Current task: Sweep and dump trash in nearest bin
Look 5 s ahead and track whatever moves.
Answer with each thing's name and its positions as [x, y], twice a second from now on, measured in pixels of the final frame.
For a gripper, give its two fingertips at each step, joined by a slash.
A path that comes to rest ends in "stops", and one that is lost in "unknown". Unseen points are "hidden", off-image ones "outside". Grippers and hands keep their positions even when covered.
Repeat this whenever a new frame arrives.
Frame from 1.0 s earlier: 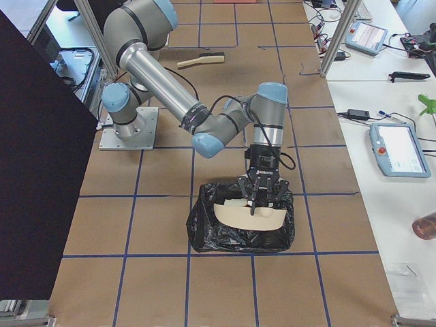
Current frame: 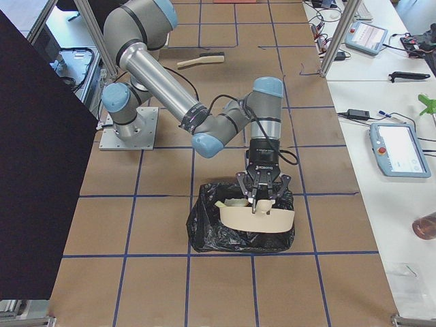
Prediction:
beige dustpan: [258, 218] [263, 211] [266, 200] [263, 179] [263, 152] [262, 125] [263, 102] [264, 82] [266, 67] [266, 63] [264, 66]
robot's right gripper: [254, 216]/[266, 217] [260, 212]/[272, 212] [261, 200]/[272, 200] [253, 184]/[264, 184] [240, 162]/[249, 164] [232, 130]/[238, 135] [237, 99]/[240, 104] [240, 78]/[243, 82] [246, 61]/[248, 66] [248, 58]/[249, 62] [245, 61]/[246, 65]

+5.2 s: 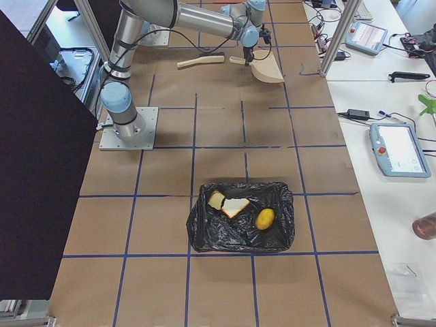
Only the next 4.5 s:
robot's right gripper: [245, 62]/[246, 66] [246, 65]/[247, 69] [248, 64]/[248, 68] [248, 62]/[249, 68] [251, 57]/[254, 69] [248, 55]/[252, 68] [238, 52]/[242, 66] [224, 49]/[226, 63] stops

